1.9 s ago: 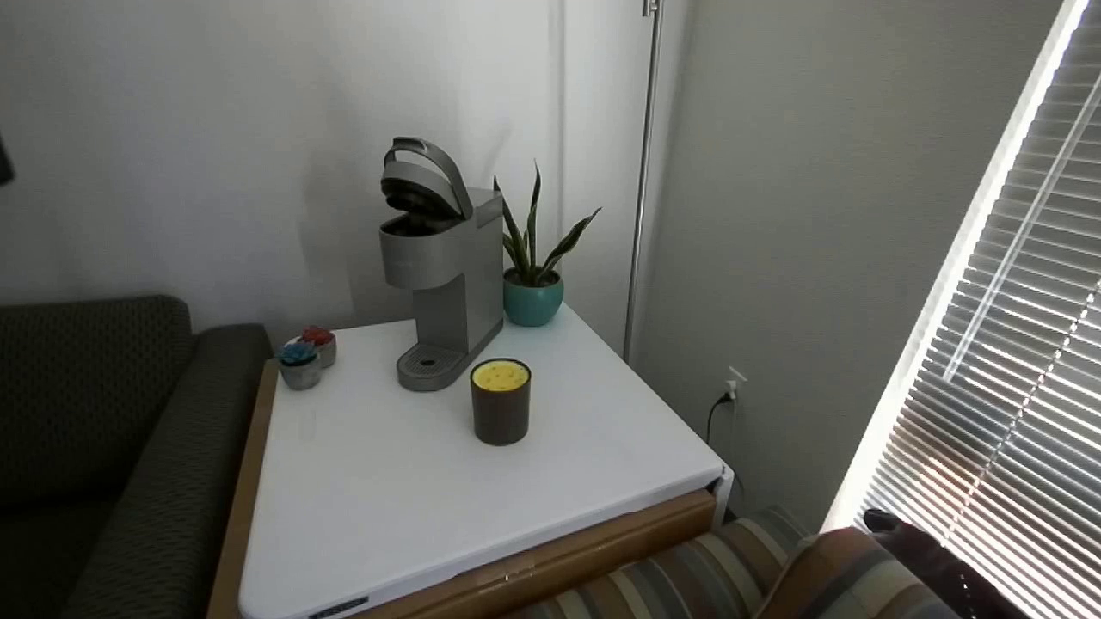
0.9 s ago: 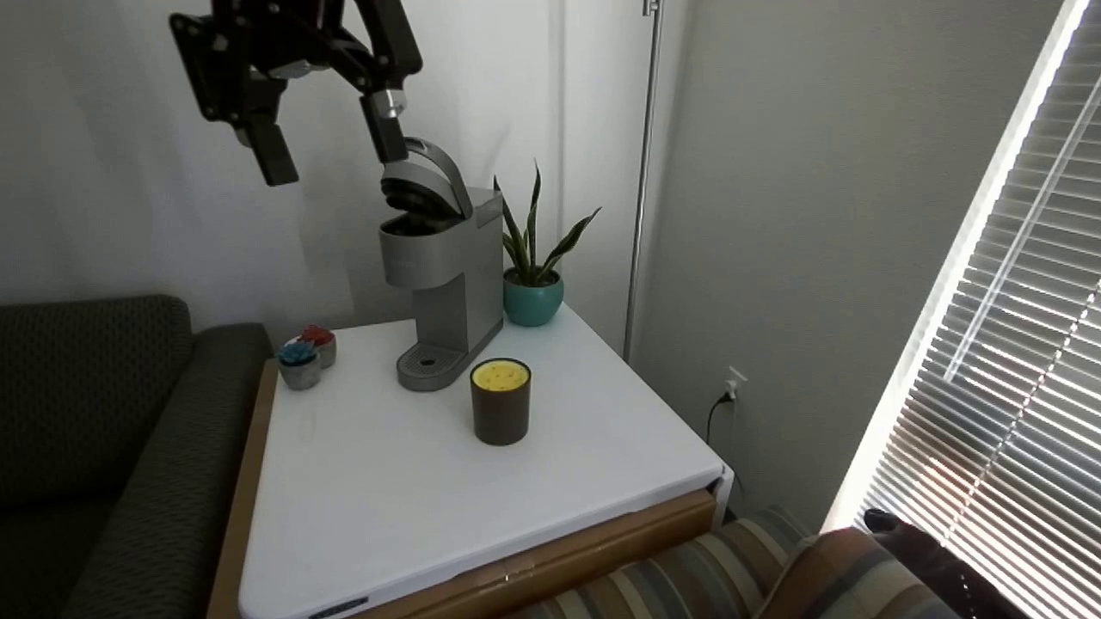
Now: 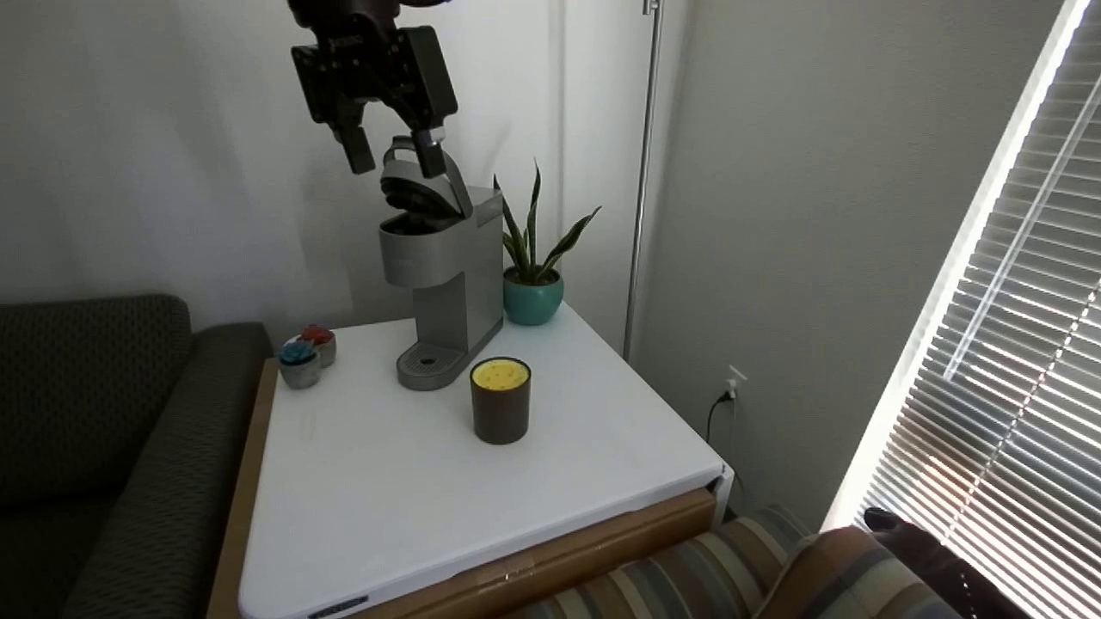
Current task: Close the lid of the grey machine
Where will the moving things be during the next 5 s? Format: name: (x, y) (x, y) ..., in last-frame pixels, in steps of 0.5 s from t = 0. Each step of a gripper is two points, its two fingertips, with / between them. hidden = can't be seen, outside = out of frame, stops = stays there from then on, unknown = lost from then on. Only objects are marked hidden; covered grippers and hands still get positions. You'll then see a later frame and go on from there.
gripper: (434, 178)/(367, 175) (431, 177)/(382, 169) (416, 153)/(394, 143) (411, 145)/(409, 134) (436, 155)/(449, 137) (486, 135)/(488, 116) (484, 131)/(479, 114) (460, 134)/(458, 128) (434, 142)/(434, 142) (413, 155)/(413, 155) (402, 169)/(403, 169)

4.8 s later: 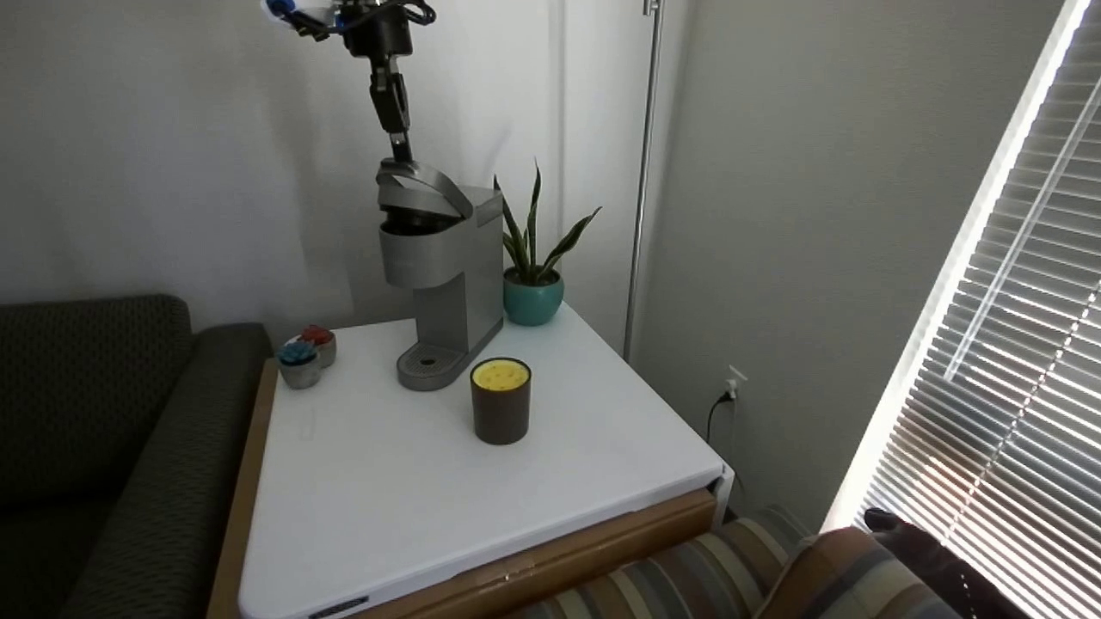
gripper: (405, 162)/(405, 162) (401, 178)/(402, 178) (404, 193)/(404, 193) (405, 195)/(405, 195) (418, 182)/(419, 182) (412, 168)/(412, 167) (391, 169)/(391, 169) (383, 193)/(383, 193) (382, 196)/(382, 196) (378, 223)/(378, 223) (378, 223)/(378, 223)

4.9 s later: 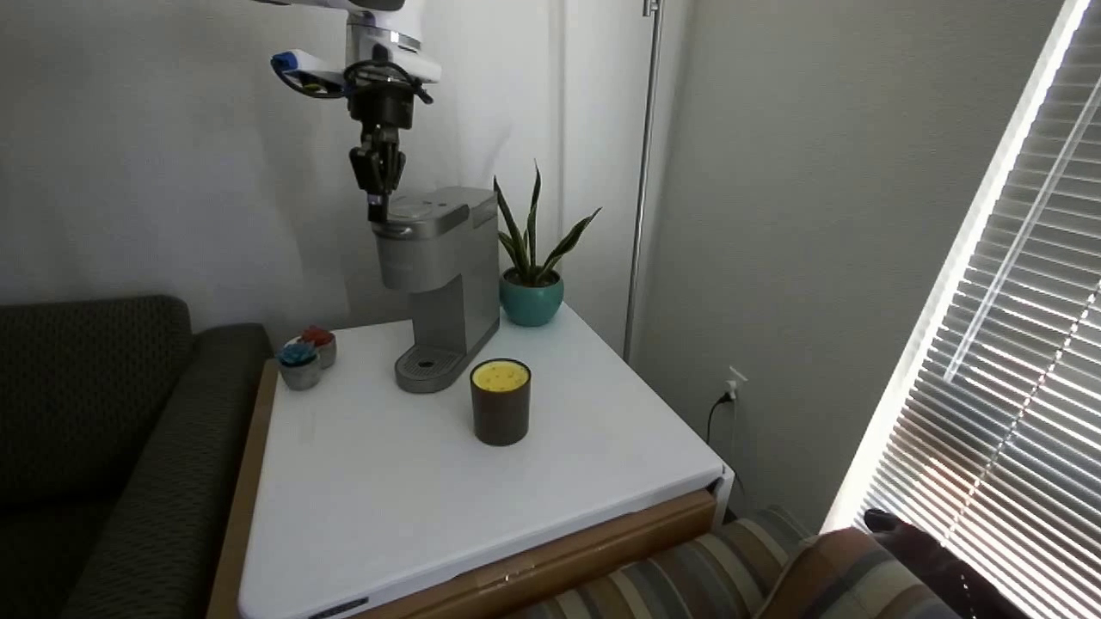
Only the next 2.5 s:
gripper: (378, 223)/(378, 223) (384, 221)/(385, 220) (382, 183)/(382, 183) (394, 146)/(394, 146) (410, 137)/(386, 135) (419, 128)/(358, 123)

